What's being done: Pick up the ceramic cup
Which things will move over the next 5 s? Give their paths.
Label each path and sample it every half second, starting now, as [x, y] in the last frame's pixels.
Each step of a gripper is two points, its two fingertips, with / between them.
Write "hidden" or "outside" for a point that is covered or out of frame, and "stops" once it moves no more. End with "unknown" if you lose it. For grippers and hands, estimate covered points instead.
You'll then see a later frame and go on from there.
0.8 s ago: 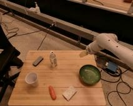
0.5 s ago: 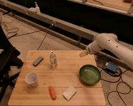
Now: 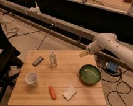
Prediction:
robot's right gripper: [80, 56]/[88, 52] [80, 56]/[88, 52] [80, 56]/[88, 52] [77, 55]/[85, 53] [73, 55]/[80, 53] [64, 54]/[71, 51] [55, 57]/[62, 53] [47, 61]/[54, 56] [46, 62]/[53, 57] [45, 63]/[52, 57] [39, 67]/[46, 61]

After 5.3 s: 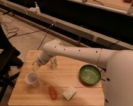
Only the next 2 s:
white cup: [32, 79] [32, 79] [32, 79] [31, 82] [30, 75]
robot's right gripper: [34, 70]/[41, 63] [28, 75]/[34, 67] [26, 78]/[33, 70] [31, 77]/[35, 75] [35, 71]/[36, 70]

